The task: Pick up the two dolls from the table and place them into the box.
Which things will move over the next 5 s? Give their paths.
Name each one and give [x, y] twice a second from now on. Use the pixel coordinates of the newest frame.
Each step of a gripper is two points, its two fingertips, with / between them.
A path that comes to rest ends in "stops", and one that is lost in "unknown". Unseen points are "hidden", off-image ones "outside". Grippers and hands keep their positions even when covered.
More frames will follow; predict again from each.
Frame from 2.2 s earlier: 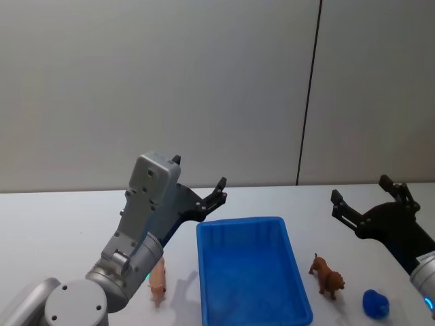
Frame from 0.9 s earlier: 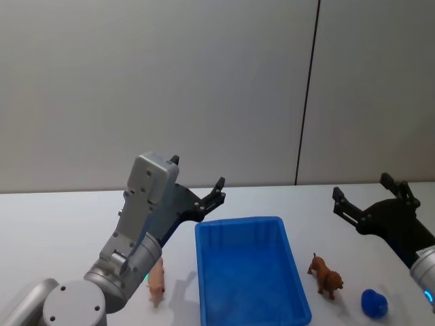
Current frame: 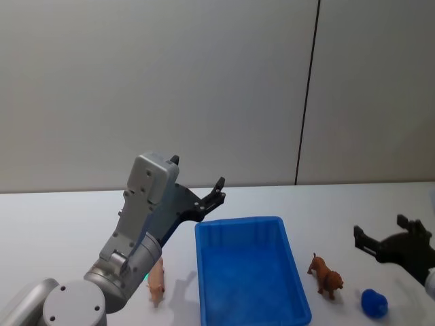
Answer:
blue toy figure: [375, 304] [375, 304] [375, 304] [375, 304] [375, 303] [370, 285] [362, 257] [341, 229] [293, 224] [284, 252] [274, 281]
robot's right gripper: [361, 210]/[403, 199] [367, 246]/[407, 236] [367, 274]/[406, 264] [363, 289]/[399, 278] [361, 292]/[385, 285] [358, 277]/[376, 270] [358, 243]/[375, 236] [340, 212]/[353, 205] [291, 210]/[303, 200] [246, 227]/[270, 204] [259, 226]/[290, 201]

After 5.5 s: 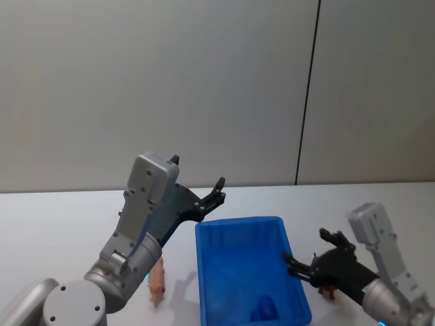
brown toy lion: [326, 277] [326, 277] [326, 277] [326, 277] [326, 277] [320, 269] [306, 252] [291, 235] [271, 253] [246, 295] [241, 304]
robot's right gripper: [290, 237]/[325, 215] [319, 255]/[356, 236] [337, 270]/[373, 254] [327, 273]/[361, 255] [319, 271]/[347, 255] [326, 265]/[340, 258] [325, 249]/[340, 241] [304, 221]/[319, 212] [260, 220]/[285, 199] [263, 223]/[296, 198] [299, 220]/[336, 200]

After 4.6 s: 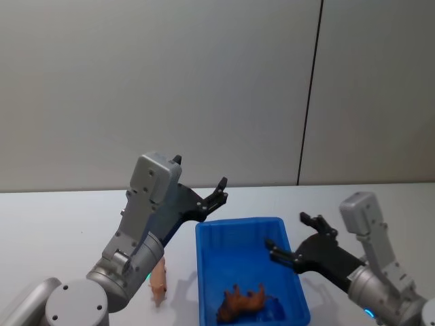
robot's left gripper: [183, 135]/[226, 157] [183, 135]/[226, 157] [173, 143]/[217, 163] [150, 172]/[194, 186] [142, 194]/[185, 204] [145, 207]/[185, 216] [147, 213]/[185, 220] [147, 222]/[183, 229] [149, 232]/[179, 237] [160, 240]/[174, 243] [160, 241]/[173, 245]
robot's right gripper: [269, 222]/[302, 198] [305, 220]/[342, 201] [318, 220]/[356, 203] [322, 220]/[361, 203] stops

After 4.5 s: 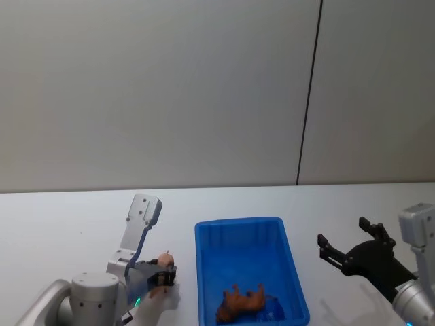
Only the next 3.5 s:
pink toy pig: [162, 274] [159, 274] [157, 244] [173, 205] [205, 217] [237, 245] [247, 252] [256, 258]
robot's left gripper: [160, 240]/[174, 243] [160, 241]/[173, 245] [158, 213]/[172, 218] [174, 170]/[187, 176] [206, 147]/[219, 154] [239, 142]/[259, 155] [249, 144]/[280, 167] [227, 141]/[260, 164]

